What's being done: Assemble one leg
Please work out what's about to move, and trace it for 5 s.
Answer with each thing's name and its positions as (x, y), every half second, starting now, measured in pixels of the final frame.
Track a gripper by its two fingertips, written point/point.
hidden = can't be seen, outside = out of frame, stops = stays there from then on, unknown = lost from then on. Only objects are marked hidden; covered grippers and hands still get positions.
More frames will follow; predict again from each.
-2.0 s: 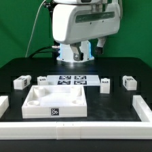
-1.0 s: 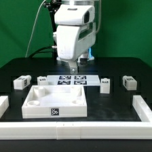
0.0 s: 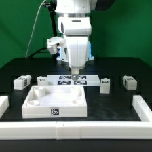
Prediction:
white square tabletop: (56, 101) (56, 101) (56, 101) (56, 101) (56, 102) (56, 103) (58, 103) (84, 106) (98, 111) (107, 112) (107, 112)
gripper: (74, 79)/(72, 72) (70, 81)/(68, 74) (64, 94)/(63, 85) (65, 95)/(65, 88) (64, 92)/(64, 91) (64, 92)/(64, 91) (67, 92)/(67, 91) (92, 95)/(92, 95) (105, 100)/(105, 99) (111, 100)/(111, 99) (111, 103)/(110, 97)

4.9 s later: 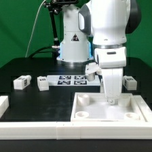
gripper: (111, 102)/(110, 98) (111, 105)/(109, 95) (111, 105)/(109, 95) (113, 85)/(114, 78) (110, 85)/(116, 78) (110, 84)/(127, 79) (119, 81)/(139, 79) (120, 80)/(140, 79) (120, 81)/(139, 80) (121, 82)/(140, 82) (121, 83)/(139, 82)

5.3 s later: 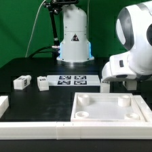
white table leg with tags: (130, 83) (130, 83) (129, 81) (127, 76) (126, 69) (124, 61) (124, 63) (124, 65) (126, 70) (132, 79) (136, 86)
gripper: (121, 82)/(136, 82) (125, 82)/(133, 82) (124, 82)/(132, 81) (120, 69)/(129, 68) (120, 72)/(129, 71) (119, 60)/(128, 59) (118, 63)/(128, 62) (117, 64)/(127, 63) (118, 69)/(129, 68) (126, 83)/(137, 81) (129, 85)/(140, 83)

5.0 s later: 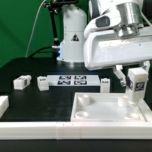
white table leg with tags: (136, 86) (132, 90) (133, 95) (132, 97) (131, 99) (131, 100) stops
gripper: (129, 85)/(140, 83) (124, 89)/(136, 87) (125, 93)/(137, 92) (126, 94)/(138, 93) (125, 100)/(136, 99) (121, 101)/(139, 98) (117, 101)/(143, 98) (116, 96)/(143, 92) (119, 96)/(145, 92) (113, 97)/(139, 92) (113, 97)/(140, 92)

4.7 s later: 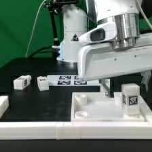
white square tabletop: (105, 111) (105, 111) (105, 111) (106, 111) (108, 111) (108, 111) (106, 111) (106, 111) (106, 111) (107, 111) (108, 111)
gripper: (113, 97)/(140, 92) (114, 97)/(140, 92) (119, 96)/(136, 92) (121, 95)/(133, 93) (126, 94)/(139, 93) (126, 94)/(141, 94) (119, 96)/(148, 94) (118, 100)/(143, 95) (123, 100)/(139, 96) (126, 99)/(136, 97) (127, 99)/(140, 98)

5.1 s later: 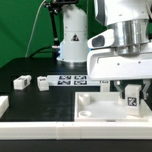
gripper: (127, 98)/(140, 98) (129, 98)/(140, 99) (123, 98)/(151, 98) (121, 99)/(149, 96) (126, 99)/(146, 96) (130, 98)/(142, 96) (129, 98)/(142, 97) (128, 97)/(140, 98) (129, 97)/(138, 99) (123, 96)/(149, 98) (122, 98)/(151, 96)

